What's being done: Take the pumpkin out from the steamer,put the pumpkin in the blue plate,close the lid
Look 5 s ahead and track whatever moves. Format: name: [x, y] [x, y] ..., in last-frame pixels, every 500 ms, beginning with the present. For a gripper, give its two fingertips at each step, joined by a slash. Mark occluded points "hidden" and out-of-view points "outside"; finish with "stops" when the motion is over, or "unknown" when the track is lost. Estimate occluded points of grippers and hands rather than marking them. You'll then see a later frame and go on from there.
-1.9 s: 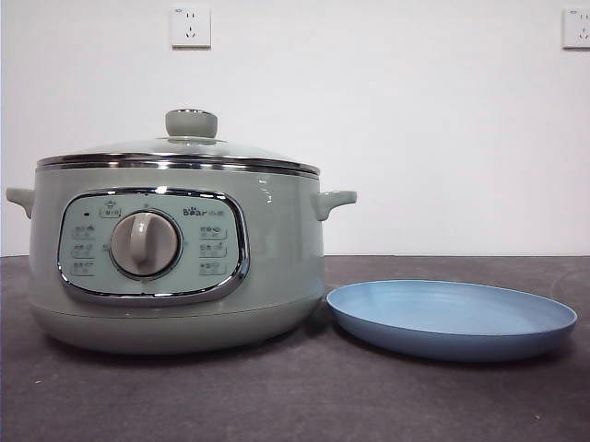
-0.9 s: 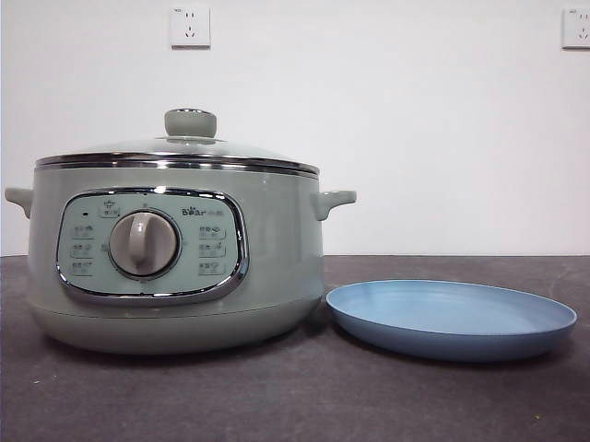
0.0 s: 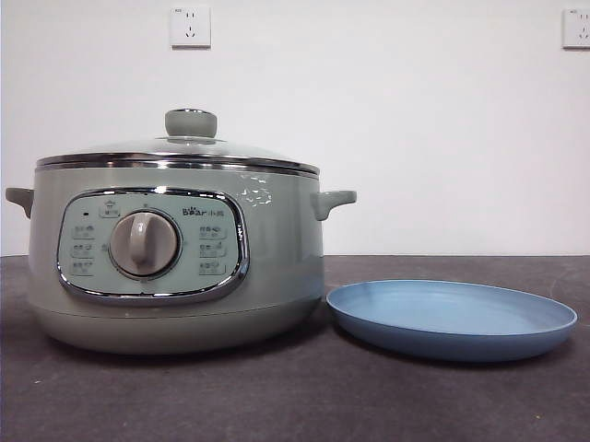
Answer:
glass steamer lid: [180, 151] [180, 151] [180, 151] [180, 151] [180, 151] [180, 151] [176, 142] [134, 70] hidden hidden hidden
left gripper: outside outside [90, 25]/[143, 0] [126, 66]/[182, 43] [169, 123]/[228, 107] [167, 136]/[220, 130] [168, 119]/[212, 117] outside outside outside outside
right gripper: outside outside [516, 0]/[553, 29] [517, 0]/[555, 34] [519, 0]/[558, 43] [522, 0]/[561, 49] [521, 0]/[560, 51] [456, 0]/[502, 57] [297, 15]/[364, 81] [140, 122]/[227, 147] [132, 214]/[203, 224]

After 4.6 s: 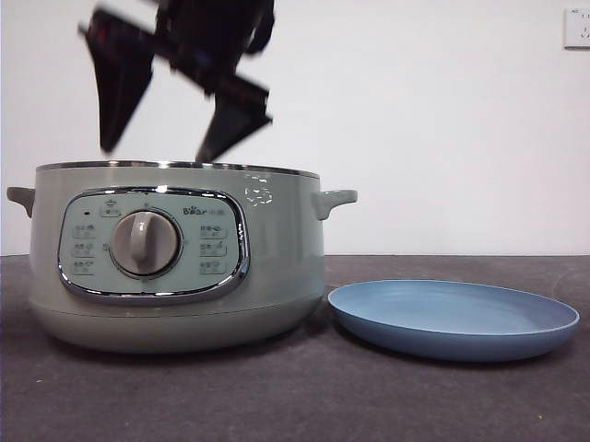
glass steamer lid: hidden hidden hidden hidden [69, 2] [69, 2] [127, 61] [179, 145] [178, 149] stops
orange toy pumpkin: hidden hidden [407, 75] [492, 187] [452, 293] stops
left gripper: outside outside outside outside outside outside [120, 29]/[168, 33] [171, 126]/[215, 125] [169, 132]/[216, 128] [159, 128]/[208, 119] outside
right gripper: [107, 151]/[198, 164] [143, 228]/[209, 236] [357, 94]/[428, 57] [441, 196]/[527, 169] [402, 298]/[483, 279] [392, 296]/[485, 280] [397, 118]/[485, 131] [432, 42]/[523, 59] [435, 45]/[527, 61] [436, 46]/[526, 65] [440, 19]/[521, 34]

